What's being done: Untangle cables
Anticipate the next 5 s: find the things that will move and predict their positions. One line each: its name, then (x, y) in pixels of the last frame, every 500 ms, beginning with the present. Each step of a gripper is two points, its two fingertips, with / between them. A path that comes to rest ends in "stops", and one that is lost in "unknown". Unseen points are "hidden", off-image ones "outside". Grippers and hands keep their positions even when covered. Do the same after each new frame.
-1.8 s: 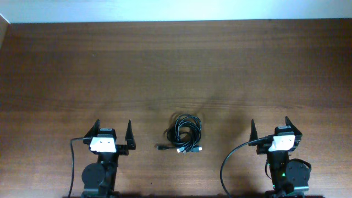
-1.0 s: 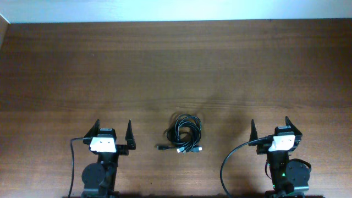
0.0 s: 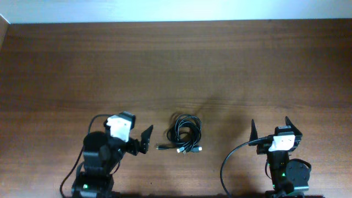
black cable bundle: (184, 134) (184, 134) (184, 134) (184, 134) (184, 134) (184, 134) (183, 119) (181, 101) (181, 100) (180, 101) (179, 111)
robot's left gripper: (125, 116)/(150, 126) (164, 116)/(184, 134) (174, 116)/(192, 137) (178, 118)/(195, 138) (165, 117)/(185, 131) (167, 118)/(185, 133) (174, 126)/(179, 130) (176, 100)/(176, 99) (165, 100)/(165, 100) (176, 102)/(177, 101) (171, 138)/(171, 138)
robot's right gripper: (254, 120)/(285, 117) (254, 120)/(285, 117) (254, 120)/(285, 117) (254, 120)/(285, 117) (254, 120)/(285, 117) (254, 120)/(285, 117) (254, 120)/(285, 117) (254, 120)/(285, 117) (253, 117)/(284, 113) (236, 133)/(257, 135) (201, 134)/(220, 126)

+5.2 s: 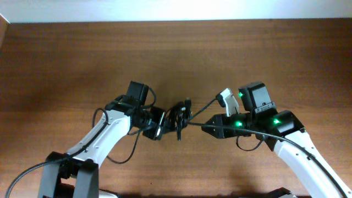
black cable bundle: (179, 117) (198, 103) (196, 101) (201, 108) (205, 111) (205, 103) (204, 96) (198, 84) (202, 89) (207, 91) (211, 96)
robot's left gripper: (175, 132)/(175, 131) (195, 115)/(195, 114) (194, 114)/(194, 113) (204, 115)/(204, 115) (202, 116)/(202, 116) (202, 102)/(202, 102) (200, 80)/(201, 80) (199, 89)/(199, 88) (204, 92)/(204, 92) (208, 95)/(208, 95) (212, 98)/(213, 97)
robot's right gripper: (203, 129)/(208, 128) (202, 110)/(209, 110) (209, 105)/(216, 105) (216, 105)/(222, 105) (216, 105)/(221, 105) (216, 121)/(216, 121) (220, 135)/(220, 135) (219, 115)/(236, 115) (216, 92)/(222, 111) (218, 105)/(218, 105) (219, 113)/(224, 115)

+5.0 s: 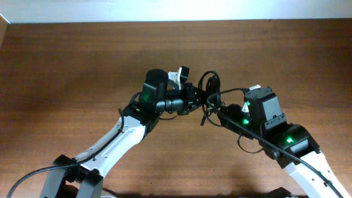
black cable bundle: (211, 96) (207, 102) (208, 109) (209, 115) (211, 119) (211, 125) (210, 137) (215, 152) (211, 151) (209, 151) (211, 153)
robot's left gripper: (212, 98)/(213, 97) (207, 101)/(207, 101) (206, 113)/(207, 113) (197, 120)/(197, 120) (199, 124)/(199, 124) (204, 116)/(204, 116) (207, 119)/(208, 119) (213, 137)/(213, 138) (203, 140)/(203, 140) (208, 131)/(209, 132) (216, 143)/(216, 143)
robot's right gripper: (219, 113)/(224, 115) (227, 120)/(242, 124) (207, 149)/(221, 137) (213, 130)/(213, 130) (243, 128)/(253, 129) (230, 133)/(251, 133) (218, 136)/(237, 129) (237, 129)/(259, 129) (245, 121)/(268, 122) (223, 149)/(241, 135) (233, 143)/(253, 133)

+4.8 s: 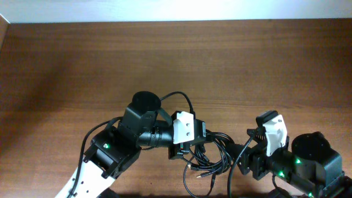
black cable bundle: (210, 156) (213, 149) (215, 148) (220, 148) (223, 142) (217, 145) (216, 139) (216, 120) (229, 116) (233, 126) (220, 130)
robot's left gripper: (212, 139)/(212, 139) (215, 151)/(215, 151) (210, 138)/(211, 138) (216, 145)/(216, 145) (208, 143)/(208, 144) (212, 143)/(213, 143) (211, 148)/(211, 149) (201, 102)/(202, 102) (215, 111)/(215, 111) (207, 118)/(215, 147) (192, 109)/(211, 129)
robot's right gripper: (228, 143)/(247, 131) (252, 129)/(276, 129) (234, 146)/(254, 136) (224, 134)/(244, 126) (253, 125)/(277, 129) (235, 134)/(258, 126) (255, 122)/(283, 124) (226, 132)/(250, 133) (233, 123)/(234, 123) (250, 126)/(250, 126) (232, 129)/(232, 129)

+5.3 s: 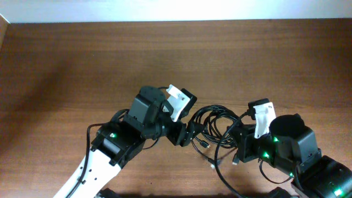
black cable bundle: (217, 129) (212, 142) (219, 138) (224, 134) (223, 129) (222, 125) (218, 122) (209, 111) (215, 115) (220, 117) (221, 119)
robot's left gripper: (188, 114)/(204, 127) (205, 128)/(209, 142) (208, 136)/(210, 163) (210, 122)/(215, 138) (205, 117)/(213, 131) (204, 110)/(216, 123) (213, 119)/(214, 120) (194, 103)/(195, 104) (215, 117)/(215, 117) (219, 122)/(220, 122) (222, 126)/(222, 126)
robot's right gripper: (231, 128)/(231, 128) (219, 139)/(219, 139) (234, 125)/(234, 124) (240, 130)/(240, 130) (236, 128)/(236, 128) (231, 127)/(231, 127) (229, 128)/(229, 128) (224, 128)/(248, 121) (219, 109)/(234, 110) (229, 109)/(229, 109) (231, 110)/(231, 110)

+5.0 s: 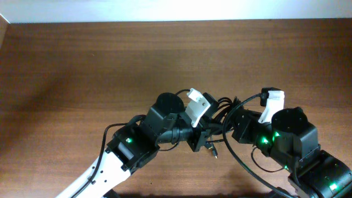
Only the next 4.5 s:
black cable bundle: (221, 119) (217, 112) (217, 115) (222, 135) (225, 148) (226, 153) (228, 158) (225, 158) (224, 135) (223, 133)
robot's left gripper: (222, 126)/(222, 126) (199, 115)/(200, 116) (212, 119)/(212, 120) (212, 129)/(212, 129) (217, 142)/(217, 143) (213, 119)/(217, 153) (213, 124)/(210, 157) (216, 146)/(216, 146) (215, 127)/(215, 127) (218, 126)/(218, 126)
robot's right gripper: (231, 110)/(231, 110) (244, 118)/(245, 118) (255, 122)/(282, 128) (236, 144)/(262, 130) (238, 153)/(245, 146) (242, 154)/(243, 153) (242, 161)/(242, 160) (234, 171)/(249, 153) (236, 132)/(252, 140) (221, 123)/(241, 137)

